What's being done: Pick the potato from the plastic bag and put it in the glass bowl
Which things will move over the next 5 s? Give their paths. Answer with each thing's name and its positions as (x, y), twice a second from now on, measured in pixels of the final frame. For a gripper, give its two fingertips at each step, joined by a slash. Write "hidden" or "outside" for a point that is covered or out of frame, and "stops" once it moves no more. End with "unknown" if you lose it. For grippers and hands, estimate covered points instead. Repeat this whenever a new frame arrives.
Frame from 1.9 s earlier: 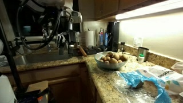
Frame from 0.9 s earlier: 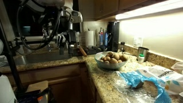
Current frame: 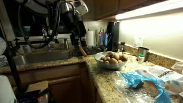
gripper: (85, 46)/(79, 51) (93, 48)/(87, 51) (104, 51)/(95, 53) (104, 53)/(95, 54) (113, 56)/(103, 56) (130, 62)/(116, 59) (149, 70)/(131, 65) (148, 71)/(130, 66) (149, 78)/(131, 71) (160, 82)/(139, 75) (165, 90)/(144, 82)

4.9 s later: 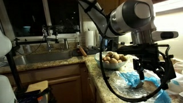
gripper: (164, 88)/(143, 80) (171, 95)/(148, 85) (169, 94)/(150, 86) (161, 91)/(153, 88) (151, 86)/(150, 86) (147, 83)/(146, 82) (146, 83)/(145, 82) (143, 81)/(142, 81) (143, 81)/(142, 81) (144, 82)/(143, 82) (145, 85)/(144, 84)

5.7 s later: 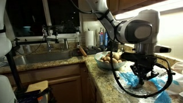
gripper: (142, 84)/(141, 84) (141, 82)/(139, 81) (141, 81)/(139, 80) (140, 81)/(139, 81) (140, 80)/(139, 80) (139, 80)/(138, 80) (139, 80)/(137, 79) (143, 81)/(134, 77) (146, 83)/(130, 76) (146, 85)/(130, 78) (152, 88)/(135, 80)

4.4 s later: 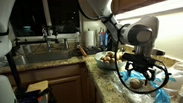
brown potato: (136, 83) (137, 84) (138, 84) (138, 84) (137, 84) (137, 84) (138, 84) (141, 85) (145, 84) (150, 84) (146, 77)
blue and white plastic bag: (150, 82) (151, 82) (151, 83) (151, 83) (151, 83) (151, 83) (151, 83) (152, 83) stops
gripper: (145, 85)/(130, 77) (151, 87)/(134, 79) (153, 88)/(135, 80) (151, 87)/(134, 79) (151, 86)/(134, 78) (150, 86)/(133, 79) (149, 87)/(134, 80) (147, 86)/(137, 82) (149, 87)/(139, 82) (157, 85)/(145, 80) (156, 80)/(144, 76)

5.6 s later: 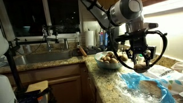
brown potato: (141, 68) (134, 61) (126, 55) (120, 51) (116, 50) (111, 53) (110, 55) stops
gripper: (148, 67)/(137, 66) (141, 57)/(131, 58) (131, 52)/(123, 54) (125, 48)/(118, 50) (121, 48)/(114, 49) (114, 51)/(108, 52) (114, 54)/(107, 54) (115, 55)/(108, 55) (115, 55)/(108, 55) (118, 55)/(108, 55) (118, 55)/(108, 55)

